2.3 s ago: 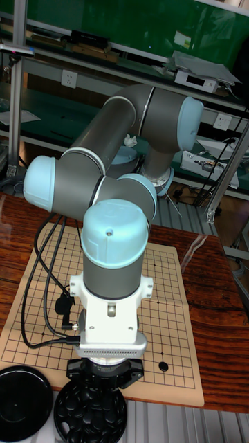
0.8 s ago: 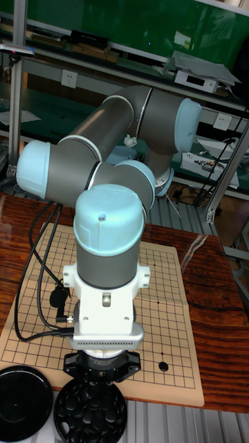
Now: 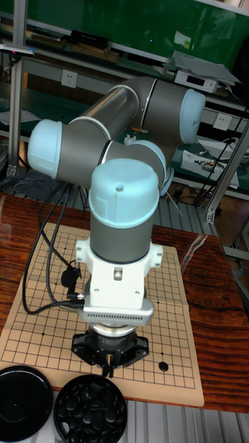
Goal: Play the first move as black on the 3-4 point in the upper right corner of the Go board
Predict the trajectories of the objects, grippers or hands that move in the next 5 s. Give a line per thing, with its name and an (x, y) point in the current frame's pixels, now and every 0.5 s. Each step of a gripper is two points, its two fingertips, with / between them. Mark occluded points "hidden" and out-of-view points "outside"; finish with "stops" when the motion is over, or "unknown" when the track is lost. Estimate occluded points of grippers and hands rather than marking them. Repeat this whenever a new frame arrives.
black Go stone: (108, 373) (119, 367) (130, 362) (139, 361) (144, 359) (134, 358) (126, 357) (126, 356) (140, 355) (155, 353) (164, 353)
black two-finger gripper: (105, 375)/(111, 376) (116, 370)/(122, 371) (127, 364)/(133, 365) (136, 363)/(142, 364) (141, 362)/(147, 363) (131, 360)/(137, 361) (123, 359)/(128, 360) (122, 359)/(128, 360) (137, 357)/(143, 358) (151, 355)/(157, 357) (161, 355)/(166, 356)

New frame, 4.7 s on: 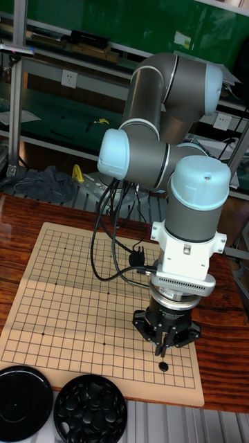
black Go stone: (160, 352) (167, 353) (176, 354) (181, 355) (183, 356) (184, 357) (184, 357) (183, 357) (181, 356) stops
black two-finger gripper: (157, 355)/(163, 356) (164, 355)/(170, 356) (173, 356)/(179, 357) (178, 357)/(184, 358) (180, 358)/(185, 359) (182, 359)/(187, 361) (181, 359)/(187, 360) (180, 358)/(185, 360) (179, 358)/(184, 359) stops

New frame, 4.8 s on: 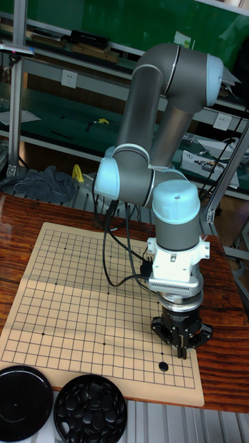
black Go stone: (182, 355) (180, 355) (178, 356) (178, 356) (178, 356) (177, 357) (177, 356) (176, 356) stops
black two-finger gripper: (180, 357)/(185, 358) (177, 357)/(182, 358) (176, 358)/(181, 359) (176, 358)/(181, 359) (175, 359)/(181, 359) (175, 359)/(180, 360) (174, 358)/(180, 359) (173, 358)/(179, 359) (173, 359)/(178, 359) (174, 359)/(179, 360) (171, 360)/(178, 360)

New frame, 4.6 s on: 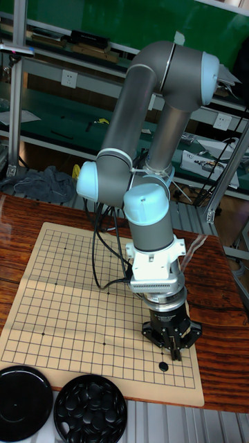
black Go stone: (176, 357) (174, 357) (172, 356) (170, 356) stops
black two-finger gripper: (174, 359)/(179, 360) (171, 360)/(178, 360) (168, 360)/(177, 361) (165, 361)/(175, 362) (164, 360)/(176, 361) (164, 360)/(177, 360) (161, 359)/(174, 359) (154, 354)/(165, 354) (139, 344)/(147, 344) (125, 333)/(129, 334) (119, 329)/(122, 330)

